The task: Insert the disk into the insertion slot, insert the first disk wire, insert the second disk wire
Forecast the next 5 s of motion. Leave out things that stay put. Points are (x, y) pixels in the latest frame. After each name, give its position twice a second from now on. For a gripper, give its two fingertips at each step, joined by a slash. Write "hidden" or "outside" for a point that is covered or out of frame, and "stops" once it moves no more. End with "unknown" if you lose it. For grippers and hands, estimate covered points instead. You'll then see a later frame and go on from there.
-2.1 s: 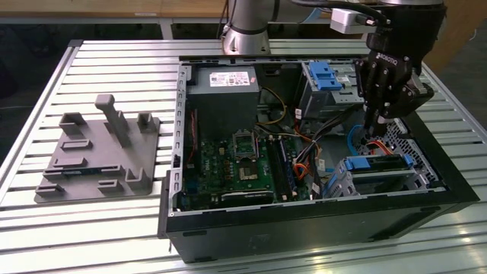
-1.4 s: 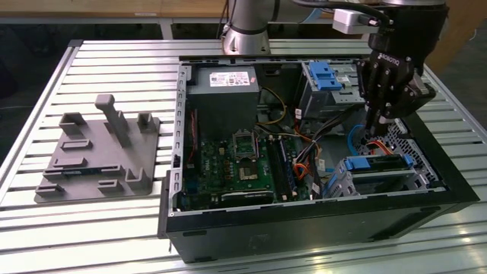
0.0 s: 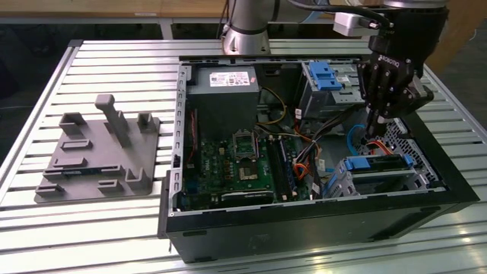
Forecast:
gripper: (371, 133)/(374, 135) (371, 133)/(374, 135) (370, 130)/(373, 133) (366, 126)/(369, 129) (364, 123)/(367, 126) (365, 124)/(367, 127) (365, 124)/(367, 127) (365, 124)/(367, 127) (371, 124)/(373, 127) (374, 126)/(376, 128) (377, 131)/(379, 134)

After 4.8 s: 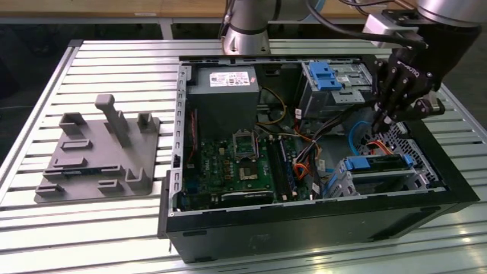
gripper: (376, 129)/(378, 131) (378, 135)/(380, 138) (378, 139)/(380, 142) (378, 142)/(380, 145) (379, 145)/(381, 148) (381, 147)/(383, 150) (382, 150)/(384, 153) stops

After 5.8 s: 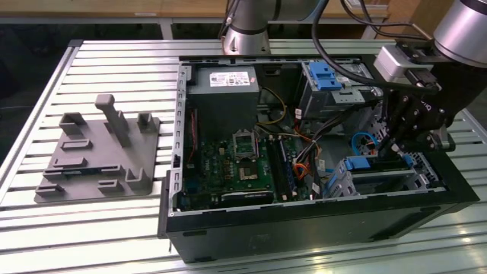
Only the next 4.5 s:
gripper: (383, 154)/(385, 157) (383, 155)/(385, 158) (382, 156)/(384, 159) (382, 158)/(384, 161) (382, 160)/(384, 163) (383, 154)/(388, 163) (388, 146)/(394, 157) (395, 136)/(401, 146) (401, 135)/(401, 136) (401, 135)/(401, 136)

